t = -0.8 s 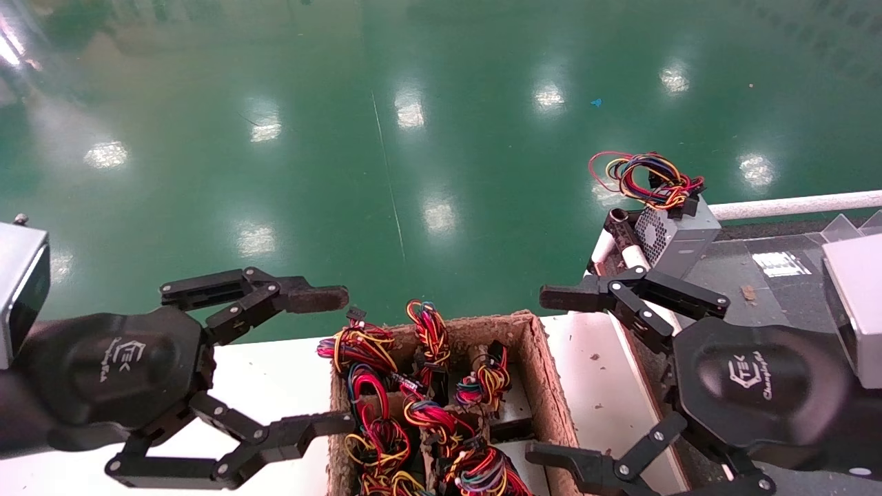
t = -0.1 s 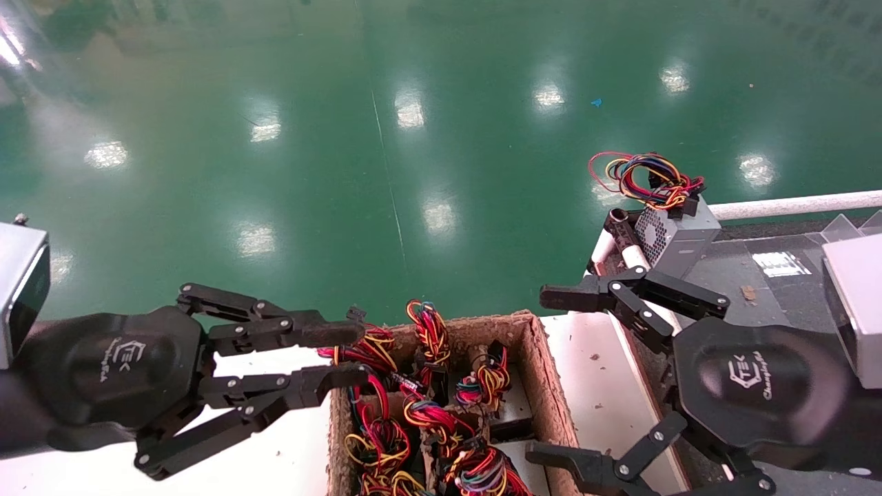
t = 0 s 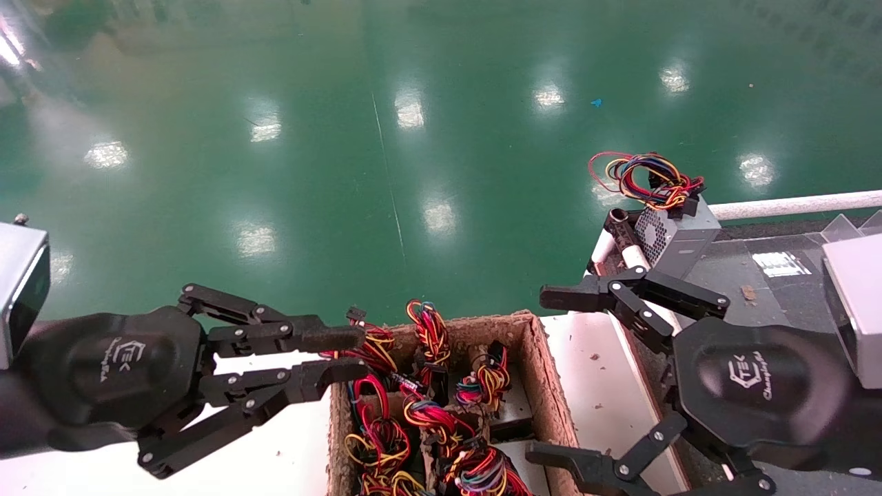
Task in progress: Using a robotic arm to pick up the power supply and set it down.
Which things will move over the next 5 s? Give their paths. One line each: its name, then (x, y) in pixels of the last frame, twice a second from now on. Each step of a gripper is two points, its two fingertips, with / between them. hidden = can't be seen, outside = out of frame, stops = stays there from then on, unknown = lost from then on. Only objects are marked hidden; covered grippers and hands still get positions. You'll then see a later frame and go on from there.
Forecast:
grey power supply with bundled wires: (492, 481) (492, 481) (492, 481) (492, 480) (491, 478) (490, 476) (509, 457) (571, 356) (674, 241) (764, 237) (789, 245)
robot's left gripper: (366, 377)/(364, 333) (367, 359)/(366, 348) (367, 366)/(366, 342) (362, 396)/(358, 317) (348, 429)/(343, 295) (341, 440)/(337, 289) stops
robot's right gripper: (558, 455)/(561, 334) (544, 457)/(551, 353) outside/(523, 414) outside/(501, 445) outside/(494, 446) (488, 471)/(490, 452) (524, 427)/(525, 419) (628, 287)/(629, 279) (773, 138)/(777, 130) outside outside

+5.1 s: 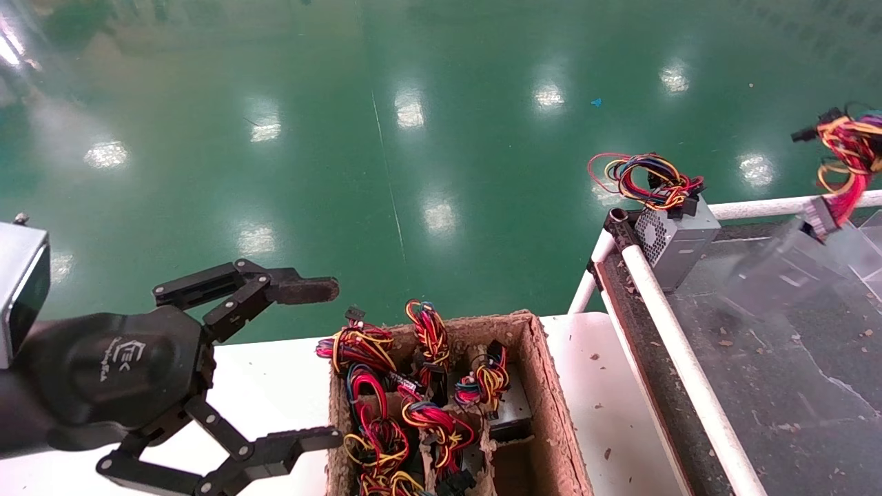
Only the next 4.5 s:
grey power supply with bundled wires: (794, 247) (753, 219) (734, 209) (728, 210) (722, 212) stops
robot's right gripper: outside (809, 122)/(813, 118) (759, 128)/(762, 124) (737, 137)/(742, 132) (743, 127)/(758, 113) (724, 131)/(759, 97) (677, 171)/(716, 119) (622, 244)/(651, 176) (571, 381)/(583, 282) unknown

